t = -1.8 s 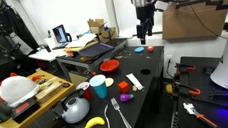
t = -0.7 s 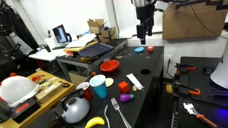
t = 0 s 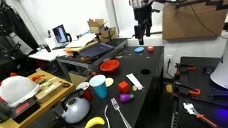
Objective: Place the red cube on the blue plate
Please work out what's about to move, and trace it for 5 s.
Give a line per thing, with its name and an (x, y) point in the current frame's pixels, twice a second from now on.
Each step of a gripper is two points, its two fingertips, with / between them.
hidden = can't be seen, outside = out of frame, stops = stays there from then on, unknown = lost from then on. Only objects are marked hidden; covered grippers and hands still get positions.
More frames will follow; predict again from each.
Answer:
gripper: (147, 37)/(141, 44) (140, 39)/(134, 46) (131, 43)/(125, 50) (125, 49)/(119, 56) (125, 54)/(118, 62) (126, 60)/(118, 67) (127, 65)/(120, 72) (128, 71)/(119, 78) (129, 78)/(118, 86) (129, 81)/(119, 88) (127, 83)/(121, 88)

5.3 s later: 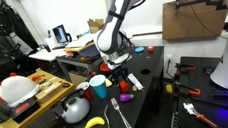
red cube: (124, 87) (120, 83) (118, 74) (120, 68) (124, 61) (127, 56) (130, 53) (133, 49) (135, 46) (134, 42) (132, 42)
gripper: (126, 84)/(121, 88) (122, 80)/(116, 84) (120, 72)/(114, 76) (123, 65)/(117, 69) (126, 58)/(121, 62) (129, 54)/(124, 58) (132, 51)/(127, 54) (136, 48)/(131, 51) (138, 44)/(133, 47) (137, 40)/(132, 43) (135, 41)/(130, 43)

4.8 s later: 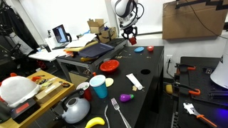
red cube: (133, 41) (131, 43) (130, 43) (130, 45) (130, 46) (130, 45) (129, 45) (128, 47) (131, 48) (132, 49) (132, 49)
gripper: (135, 40)/(130, 42) (133, 42)/(129, 44) (133, 42)/(128, 44) (133, 45)/(128, 47) (132, 46)/(128, 47) (132, 45)/(128, 45) (131, 45)/(128, 45) (129, 46)/(127, 46) (132, 47)/(129, 46) (131, 43)/(126, 42) (131, 41)/(126, 40)

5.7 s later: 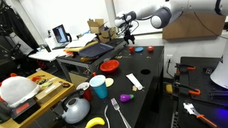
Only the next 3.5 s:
gripper: (134, 44)/(129, 44) (136, 47)/(131, 48) (135, 48)/(133, 48) (134, 48)/(134, 48) (132, 47)/(132, 47) (131, 46)/(131, 46) (131, 42)/(128, 42) (130, 37)/(123, 38)

